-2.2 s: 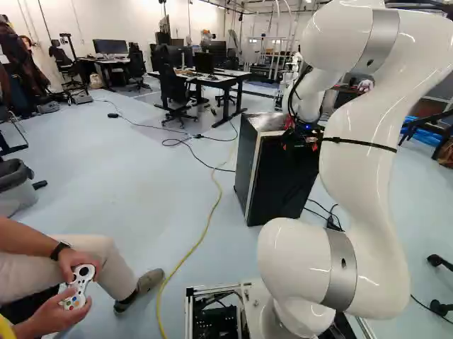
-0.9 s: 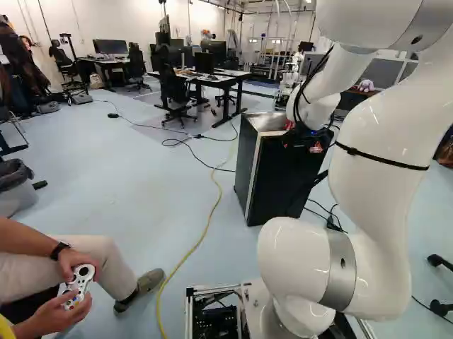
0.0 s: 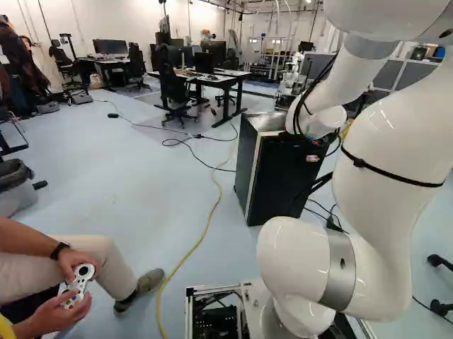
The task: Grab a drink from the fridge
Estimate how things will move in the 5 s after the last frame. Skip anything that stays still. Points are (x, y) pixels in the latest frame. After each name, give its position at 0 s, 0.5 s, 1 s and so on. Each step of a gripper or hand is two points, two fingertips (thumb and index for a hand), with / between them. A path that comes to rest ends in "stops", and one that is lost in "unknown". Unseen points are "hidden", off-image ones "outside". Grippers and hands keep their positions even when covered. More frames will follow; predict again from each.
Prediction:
robot's right gripper: (283, 140)/(312, 143) (282, 135)/(309, 138) (281, 129)/(308, 133) (280, 125)/(307, 129) (280, 124)/(306, 128) (279, 124)/(304, 128) (278, 122)/(304, 126) (278, 121)/(303, 125) (278, 120)/(302, 123) stops

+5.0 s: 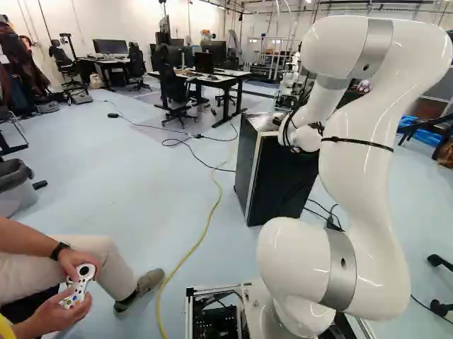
hand on the left: (74, 290)/(89, 294) (74, 290)/(89, 294) (73, 291)/(89, 294) (72, 294)/(89, 294) (71, 297)/(89, 294) (71, 300)/(89, 294) (72, 299)/(90, 295) (74, 297)/(91, 297) (77, 299)/(89, 298) (81, 305)/(84, 301) (85, 311)/(79, 304)
hand on the right: (76, 280)/(96, 279) (76, 280)/(96, 279) (77, 280)/(96, 279) (77, 280)/(96, 279) (77, 279)/(96, 279) (77, 276)/(96, 279) (78, 273)/(96, 279) (78, 273)/(96, 279) (78, 276)/(95, 280) (80, 282)/(92, 283) (81, 287)/(90, 286)
robot's right gripper: (277, 118)/(300, 122) (277, 119)/(300, 122) (278, 120)/(301, 123) (278, 120)/(301, 123) (279, 119)/(302, 123) (279, 119)/(302, 122) (282, 119)/(297, 121) (285, 119)/(294, 120) (287, 113)/(296, 114) (288, 107)/(297, 108) (287, 107)/(296, 108)

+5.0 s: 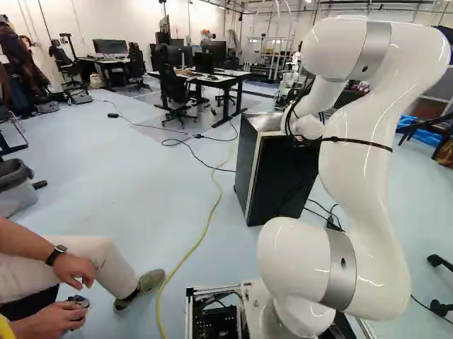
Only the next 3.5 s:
hand on the left: (85, 311)/(79, 304) (70, 308)/(69, 300) (51, 318)/(54, 312) (35, 334)/(39, 329) (36, 331)/(38, 322) (36, 332)/(38, 322) (37, 330)/(39, 320) (39, 328)/(40, 317)
hand on the right: (81, 287)/(90, 286) (61, 286)/(64, 290) (38, 292)/(37, 299) (20, 303)/(20, 310) stops
robot's right gripper: (287, 107)/(296, 108) (281, 108)/(291, 109) (273, 110)/(282, 111) (261, 117)/(271, 117) (251, 128)/(262, 129) (246, 140)/(257, 140) (243, 148)/(255, 148) (243, 151)/(254, 150)

